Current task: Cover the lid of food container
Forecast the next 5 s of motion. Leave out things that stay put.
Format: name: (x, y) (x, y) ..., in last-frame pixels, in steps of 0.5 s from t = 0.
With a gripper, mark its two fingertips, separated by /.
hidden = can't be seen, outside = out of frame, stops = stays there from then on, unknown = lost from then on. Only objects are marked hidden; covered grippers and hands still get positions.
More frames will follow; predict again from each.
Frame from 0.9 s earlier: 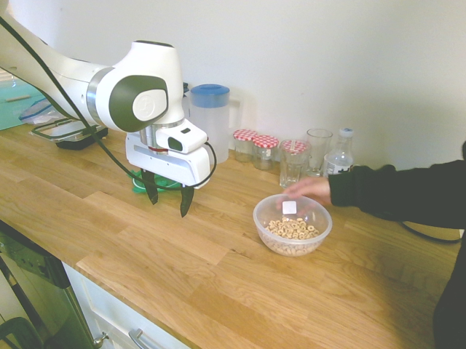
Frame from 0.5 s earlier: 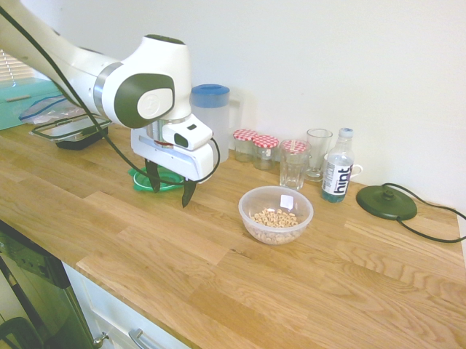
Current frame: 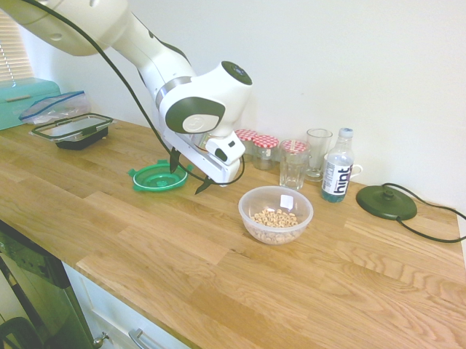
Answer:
green plastic lid: (159, 177) (159, 177) (159, 177) (158, 177) (157, 176) (155, 174) (144, 157) (133, 129) (191, 111) (251, 117) (284, 139)
gripper: (197, 192)/(176, 173) (196, 192)/(178, 172) (183, 189)/(168, 166) (178, 188)/(165, 165) (176, 188)/(168, 173) (174, 184)/(171, 180) (172, 181)/(171, 180) (157, 121)/(156, 121) (215, 92)/(213, 93) (266, 81)/(265, 82) (300, 93)/(299, 95)

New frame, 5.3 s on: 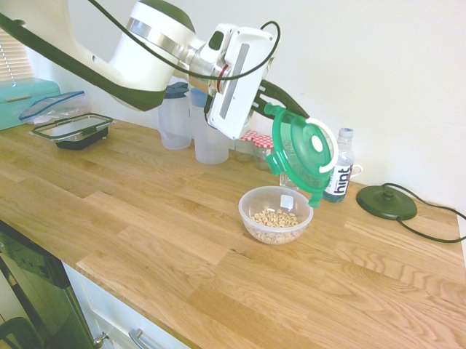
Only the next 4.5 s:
green plastic lid: (301, 151) (291, 168) (277, 179) (280, 181) (281, 183) (281, 188) (280, 193) (277, 195) (274, 201) (272, 205)
gripper: (300, 119)/(299, 121) (284, 133)/(284, 135) (264, 147)/(264, 148) (267, 150)/(267, 152) (268, 154)/(268, 156) (270, 159)/(270, 160) (268, 162)/(268, 163) (262, 165)/(262, 170) (250, 157)/(244, 179) (238, 137)/(223, 153)

